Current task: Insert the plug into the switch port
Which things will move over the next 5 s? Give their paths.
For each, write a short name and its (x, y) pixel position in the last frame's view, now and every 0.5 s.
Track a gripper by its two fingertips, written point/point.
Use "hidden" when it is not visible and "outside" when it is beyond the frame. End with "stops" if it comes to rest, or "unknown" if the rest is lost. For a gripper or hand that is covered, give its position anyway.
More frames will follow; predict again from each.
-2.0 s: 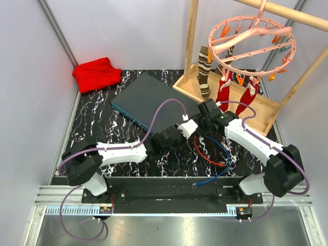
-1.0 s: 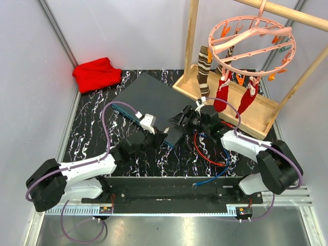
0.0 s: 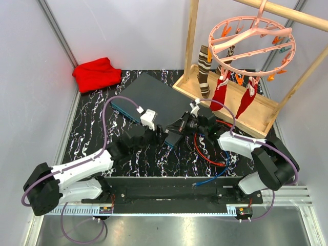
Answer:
robot's left gripper: (159, 130)/(167, 134) (160, 137)/(167, 142) (162, 136)/(167, 140) (164, 138)/(166, 140) (158, 135)/(158, 135) (139, 135)/(140, 135) (135, 142)/(135, 142) (138, 137)/(138, 137) (139, 136)/(139, 136) stops
robot's right gripper: (167, 128)/(167, 128) (167, 128)/(167, 128) (167, 129)/(167, 129) (167, 129)/(167, 129) (164, 127)/(172, 131) (178, 106)/(191, 108) (179, 108)/(192, 108) (179, 107)/(191, 107) stops

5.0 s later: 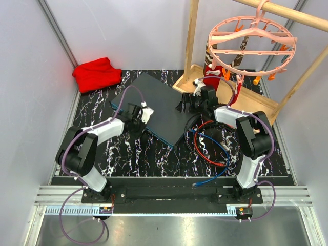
robot's left gripper: (140, 135)/(141, 135) (142, 132)/(142, 132) (139, 130)/(145, 134) (127, 131)/(138, 136) (128, 130)/(140, 135) (129, 127)/(141, 132) (130, 123)/(142, 128) (128, 124)/(141, 127) (125, 133)/(137, 130) (131, 133)/(141, 129) (131, 133)/(141, 128)
robot's right gripper: (177, 108)/(189, 108) (175, 109)/(187, 108) (175, 109)/(186, 107) (175, 104)/(187, 102) (177, 100)/(189, 98) (177, 99)/(190, 97) (177, 100)/(189, 97) stops

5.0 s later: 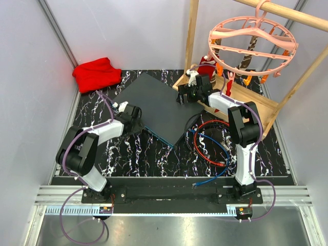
red cable: (210, 141) (210, 141) (210, 141) (210, 141) (210, 141) (210, 143) (213, 161) stops
black cable: (209, 136) (209, 136) (209, 136) (209, 136) (209, 136) (211, 140) (220, 156) stops
robot's left gripper: (131, 133)/(141, 128) (133, 134)/(142, 127) (131, 138)/(140, 131) (134, 135)/(143, 129) (135, 134)/(143, 128) (121, 131)/(135, 125) (102, 120)/(121, 118) (98, 120)/(118, 118) (101, 120)/(121, 120) stops
robot's right gripper: (177, 102)/(190, 99) (178, 102)/(190, 99) (178, 102)/(190, 99) (178, 103)/(191, 99) (179, 103)/(192, 100) (184, 117)/(197, 115) (199, 135)/(214, 138) (213, 136)/(225, 145) (225, 150)/(230, 156) (229, 145)/(232, 151) (225, 141)/(229, 149)

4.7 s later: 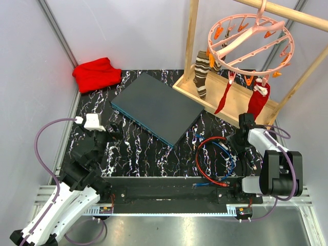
small silver plug: (224, 146) (224, 146) (223, 146) (222, 145) (222, 144) (221, 142) stops
red cable: (213, 159) (212, 158) (212, 158) (212, 157) (213, 153) (215, 149) stops
robot's right gripper: (227, 144)/(231, 151) (224, 140)/(230, 148) (225, 139)/(230, 148) (223, 143)/(227, 149) (225, 137)/(228, 143) (227, 136)/(231, 142) (220, 141)/(227, 149) (222, 138)/(227, 146) (222, 136)/(228, 143) (220, 142)/(229, 146) (216, 141)/(223, 143)

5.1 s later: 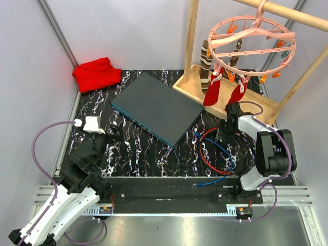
small silver plug: (221, 140) (220, 139) hidden hidden hidden hidden hidden (175, 142) (172, 139) (164, 126) (163, 119)
robot's left gripper: (102, 121)/(122, 121) (102, 121)/(122, 121) (102, 121)/(122, 121) (105, 121)/(124, 123) (128, 122)/(143, 135) (157, 127)/(160, 146) (172, 132)/(171, 144) (175, 139)/(175, 140) (170, 138)/(170, 139) (159, 124)/(160, 125) (161, 118)/(161, 119)
robot's right gripper: (215, 141)/(222, 143) (216, 139)/(224, 141) (215, 139)/(219, 140) (216, 144)/(216, 144) (198, 134)/(198, 134) (180, 138)/(180, 138) (179, 144)/(179, 144) (179, 143)/(179, 143) (172, 145)/(178, 133) (170, 125)/(181, 125) (165, 113)/(170, 119)

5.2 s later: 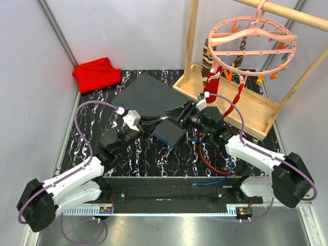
small silver plug: (163, 118) (166, 121) (167, 124) (168, 125) (168, 124) (163, 128) (155, 134) (151, 136) stops
robot's left gripper: (161, 118)/(162, 118) (156, 116)/(164, 124) (155, 119)/(163, 131) (160, 122)/(166, 133) (163, 123)/(166, 129) (164, 127)/(164, 127) (151, 141)/(151, 141) (148, 141)/(148, 141) (147, 141)/(147, 141) (148, 140)/(148, 140) (149, 139)/(149, 139)
robot's right gripper: (164, 112)/(167, 116) (166, 115)/(166, 115) (169, 118)/(169, 118) (170, 117)/(170, 117) (169, 118)/(169, 118) (168, 118)/(169, 119) (176, 109)/(187, 112) (177, 104)/(189, 104) (175, 107)/(187, 103) stops

